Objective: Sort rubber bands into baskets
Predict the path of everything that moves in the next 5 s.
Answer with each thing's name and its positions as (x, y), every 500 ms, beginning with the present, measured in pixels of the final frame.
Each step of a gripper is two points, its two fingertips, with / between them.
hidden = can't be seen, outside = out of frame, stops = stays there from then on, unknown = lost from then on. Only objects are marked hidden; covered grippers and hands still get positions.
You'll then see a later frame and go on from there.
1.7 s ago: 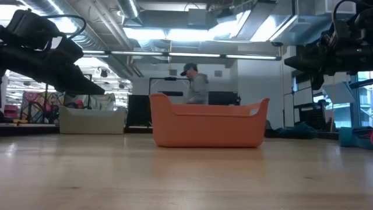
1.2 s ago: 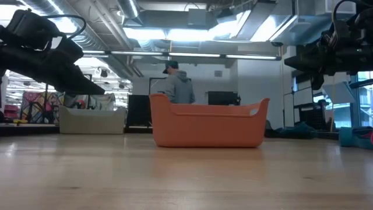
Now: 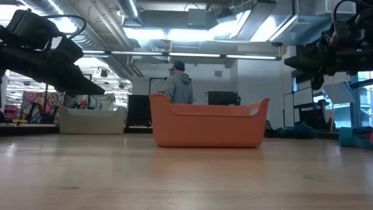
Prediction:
wide black rubber band: (283, 134) (283, 134) (283, 134) (283, 134) (283, 134) (283, 134) (283, 134) (283, 134) (283, 134) (281, 133) (267, 128)
robot's left gripper: (104, 91)/(104, 91) (104, 91)/(104, 91) (111, 69)/(111, 69) (112, 66)/(112, 66) (112, 64)/(112, 63) (112, 59)/(112, 59) stops
robot's right gripper: (284, 66)/(284, 66) (284, 63)/(284, 63) (281, 75)/(281, 75) (270, 79)/(270, 79) (272, 102)/(272, 102) (275, 113)/(276, 113) (270, 124)/(278, 127) (263, 129)/(270, 132) (261, 135)/(267, 137) (258, 133)/(258, 134) (238, 115)/(239, 115)

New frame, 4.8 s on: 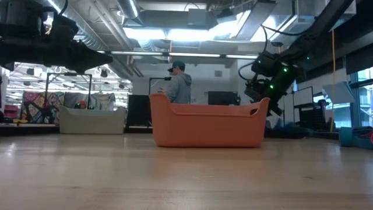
wide black rubber band: (277, 132) (252, 121) (231, 102) (213, 92) (200, 98) hidden hidden hidden hidden hidden hidden
thin black rubber band: (290, 131) (282, 133) stops
teal rubber band: (294, 132) (286, 135) stops
robot's right gripper: (246, 123)/(246, 123) (233, 103)/(233, 104) (219, 77)/(219, 77) (202, 64)/(202, 64) (194, 88)/(194, 88) (194, 104)/(194, 104) (196, 106)/(202, 108) (216, 93)/(220, 96) (237, 91)/(241, 92) (263, 102)/(267, 102) (275, 119)/(280, 118)

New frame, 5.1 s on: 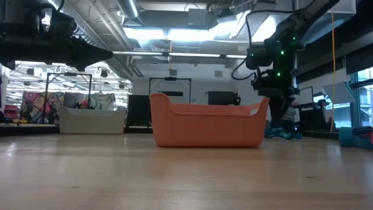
thin black rubber band: (280, 134) (280, 134) (280, 134) (267, 121) (255, 109) (240, 95) (220, 84) (208, 99) (204, 111) hidden hidden
robot's right gripper: (274, 122)/(279, 120) (275, 133)/(282, 132) (278, 134)/(278, 134) (270, 118)/(270, 118) (256, 96)/(256, 96) (236, 82)/(237, 82) (215, 66)/(215, 66) (206, 89)/(207, 89) (205, 101)/(207, 102) (217, 94)/(222, 96) (245, 100)/(251, 99)

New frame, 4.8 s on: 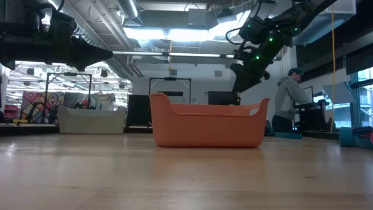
teal rubber band: (286, 135) (286, 135) (286, 135) (286, 135) (286, 135) (287, 134) (283, 128) (271, 112) (249, 96) (230, 84) (221, 83)
robot's right gripper: (234, 93)/(240, 93) (265, 108)/(272, 107) (273, 121)/(280, 119) (276, 126)/(283, 124) (276, 133)/(283, 131) (279, 137)/(280, 136) (272, 122)/(272, 122) (261, 97)/(261, 97) (236, 79)/(236, 79) (217, 51)/(217, 51) (215, 57)/(214, 58)

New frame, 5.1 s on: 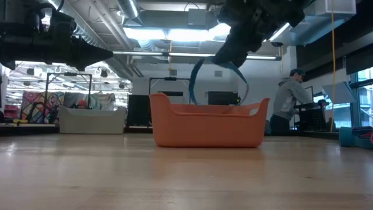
teal rubber band: (219, 82) (219, 103) hidden hidden hidden hidden hidden hidden hidden hidden hidden
robot's right gripper: (214, 63)/(214, 63) (213, 95)/(213, 96) (217, 102)/(216, 107) (218, 79)/(219, 84) (236, 98)/(239, 99) (244, 110)/(245, 109) (242, 120)/(242, 118) (242, 132)/(242, 129) (237, 136)/(237, 135) (237, 136)/(238, 135) (238, 125)/(238, 125)

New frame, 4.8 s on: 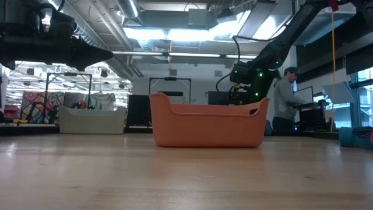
teal rubber band: (260, 130) (248, 119) (240, 105) (232, 85) (224, 85) (219, 98) hidden hidden hidden hidden hidden
robot's right gripper: (239, 133)/(239, 133) (233, 108)/(233, 108) (232, 83)/(232, 83) (226, 61)/(226, 61) (216, 34)/(216, 35) (210, 73)/(210, 73) (207, 108)/(207, 108) (210, 86)/(207, 90) (224, 83)/(223, 86) (242, 103)/(243, 104) (243, 109)/(246, 108)

